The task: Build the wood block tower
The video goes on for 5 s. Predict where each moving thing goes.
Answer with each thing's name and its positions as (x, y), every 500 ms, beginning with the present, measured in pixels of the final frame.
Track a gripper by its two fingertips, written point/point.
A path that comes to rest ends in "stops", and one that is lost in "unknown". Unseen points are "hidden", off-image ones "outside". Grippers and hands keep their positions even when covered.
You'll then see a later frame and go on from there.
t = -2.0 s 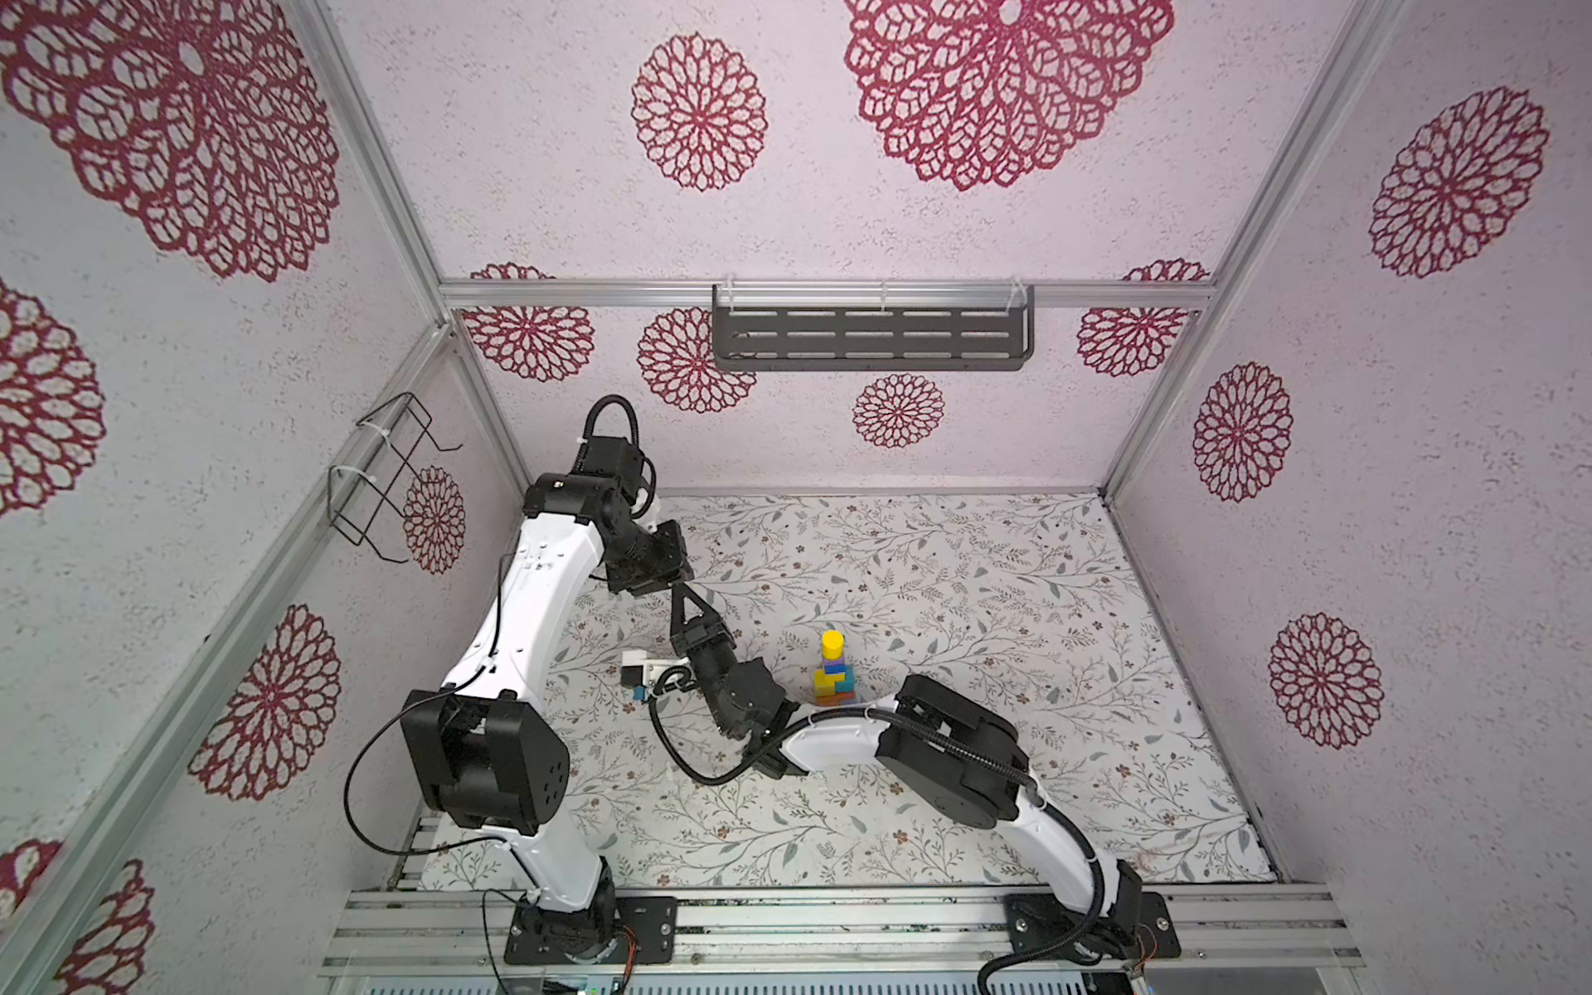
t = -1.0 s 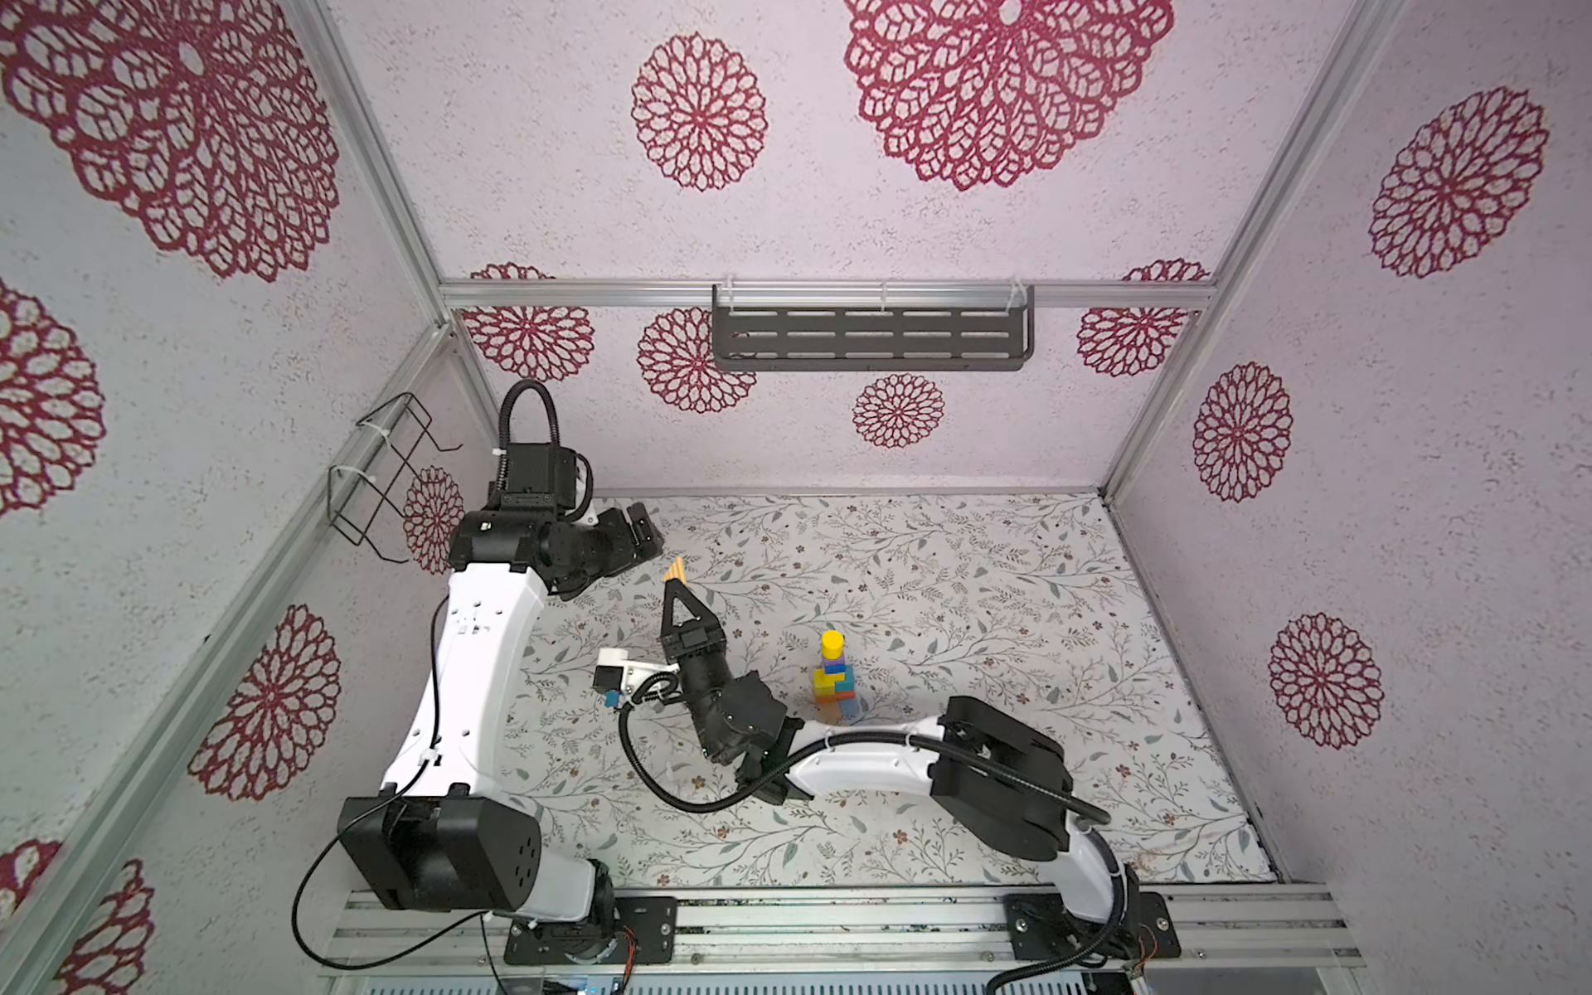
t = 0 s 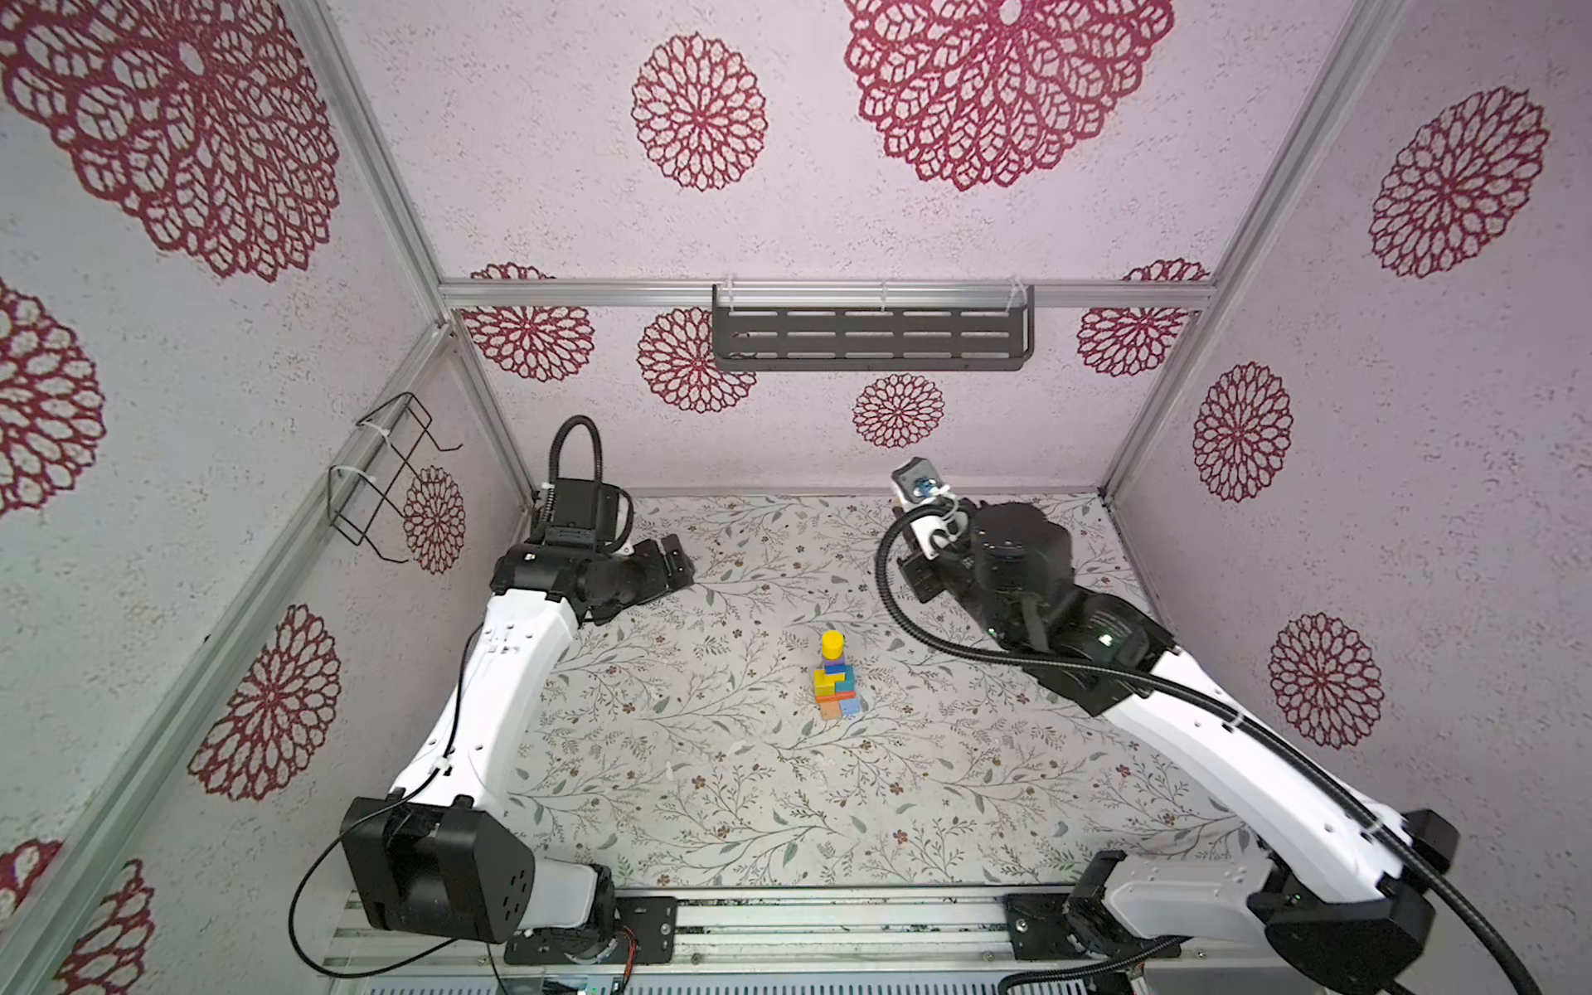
small orange wood block: hidden (928, 587) (915, 600) (900, 610) (886, 619) (861, 628) (847, 629) (838, 622) stops
robot's left gripper: (636, 595)/(694, 569) (650, 613)/(708, 588) (653, 646)/(711, 623) (667, 650)/(714, 632) (662, 655)/(713, 635) (644, 653)/(697, 629) stops
robot's right gripper: (897, 512)/(909, 504) (934, 591)/(942, 586) (922, 618)/(928, 611) (908, 628)/(913, 621) (893, 620)/(898, 613) (864, 634)/(868, 626) (851, 633)/(855, 625) (844, 625)/(847, 618) stops

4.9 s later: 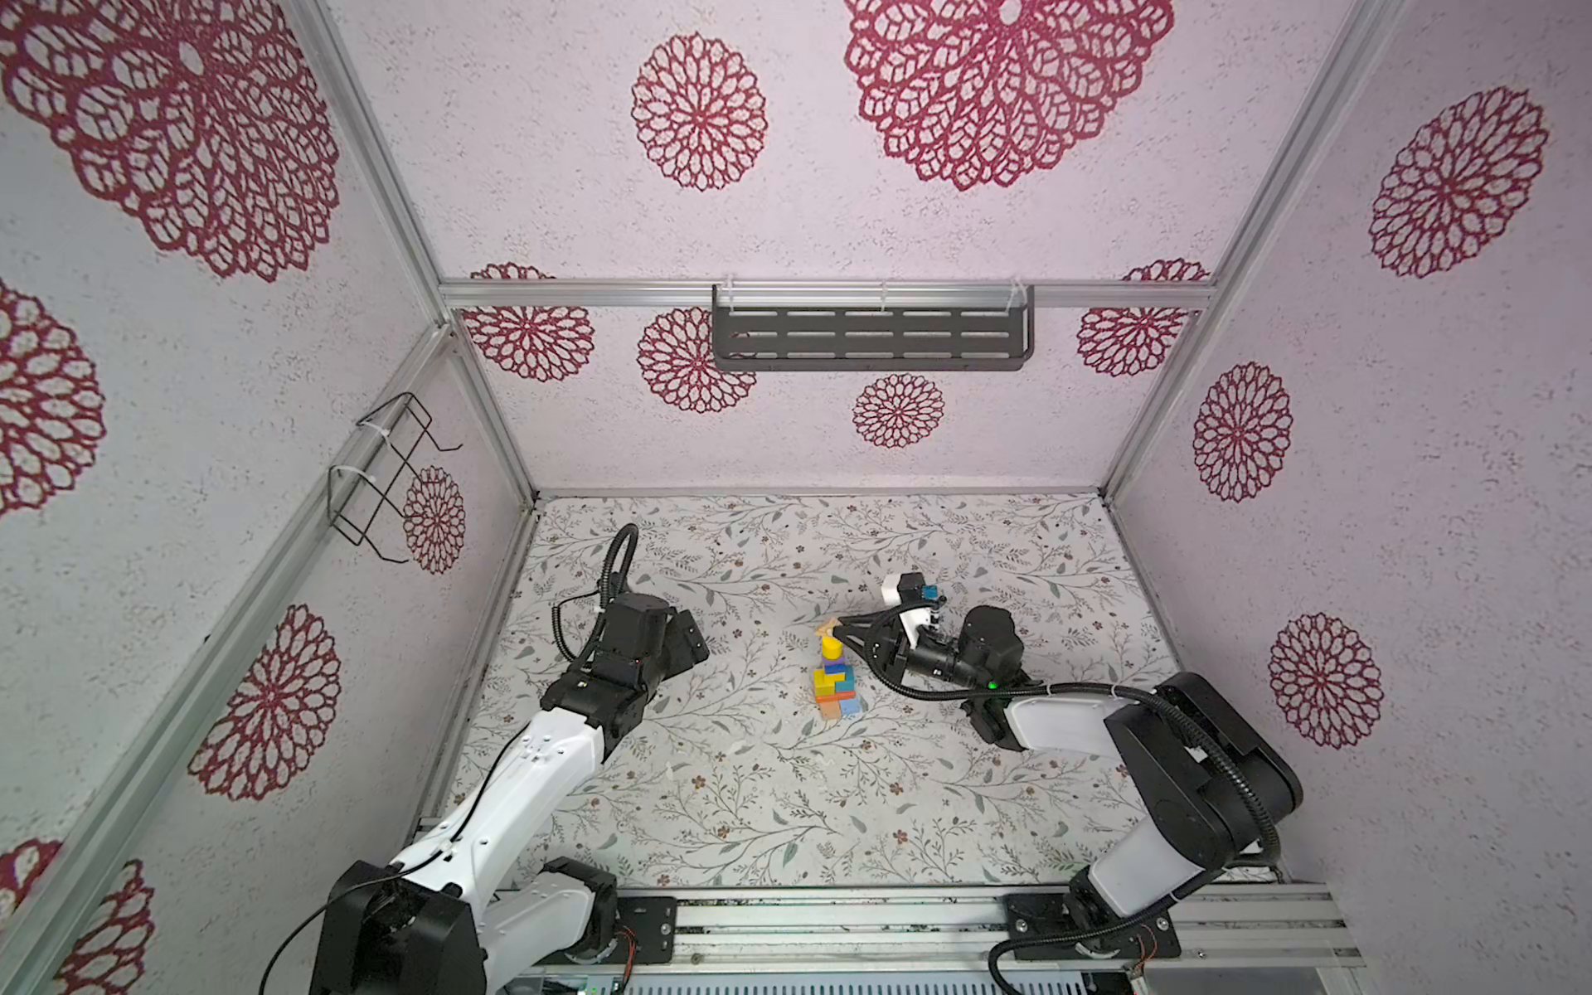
robot's left gripper: (641, 649)/(695, 625) (641, 647)/(695, 623) (643, 644)/(696, 620) (643, 644)/(697, 620) (643, 644)/(697, 620) (643, 645)/(697, 621) (643, 645)/(697, 621) (643, 642)/(697, 619) (643, 641)/(697, 617) (636, 634)/(695, 609) (590, 607)/(658, 580)
robot's right gripper: (834, 631)/(837, 623) (837, 632)/(840, 624) (837, 631)/(841, 624) (837, 633)/(840, 626) (838, 632)/(842, 625) (837, 632)/(841, 625) (836, 631)/(839, 624) (835, 634)/(841, 622) (833, 641)/(843, 619) (843, 620)/(862, 584) (896, 597)/(947, 569)

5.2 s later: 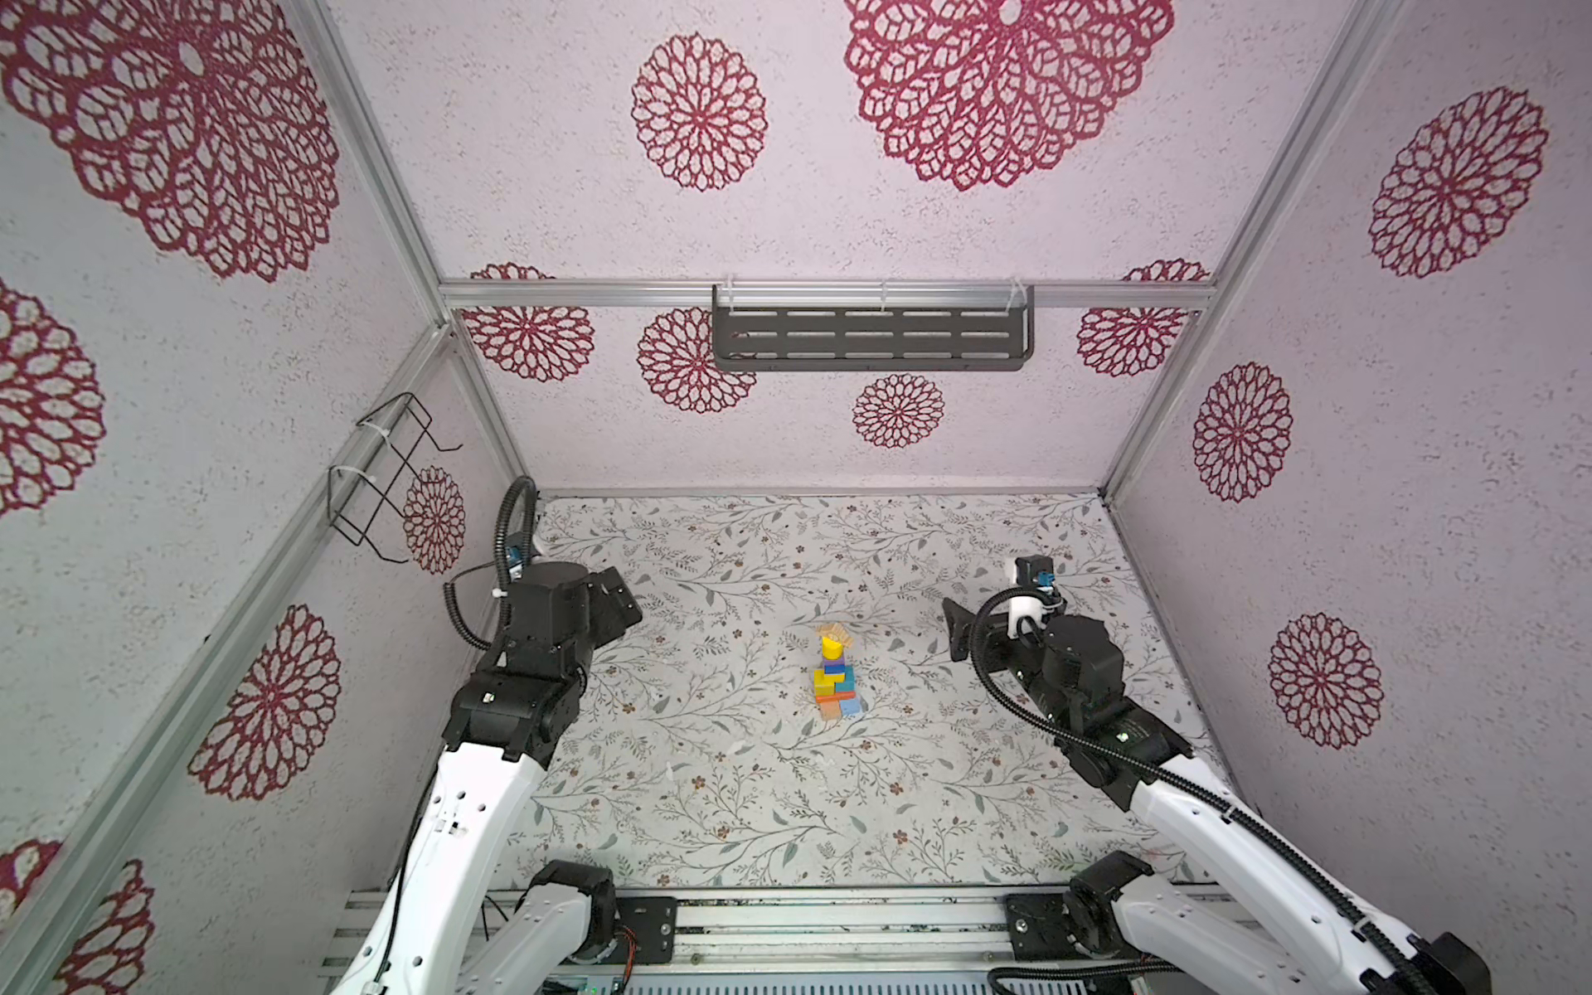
robot's left gripper: (546, 613)/(614, 579) (466, 668)/(527, 617) (508, 652)/(568, 619) (527, 622)/(588, 597) (529, 623)/(591, 600) (549, 618)/(612, 601) (545, 634)/(608, 616) (542, 615)/(604, 599) stops
robot's right gripper: (946, 603)/(1012, 592) (1007, 647)/(1080, 651) (1020, 658)/(1093, 667) (1019, 658)/(1090, 669) (1025, 643)/(1096, 652) (1051, 644)/(1121, 662) (1036, 644)/(1104, 656) (1043, 619)/(1109, 633) stops

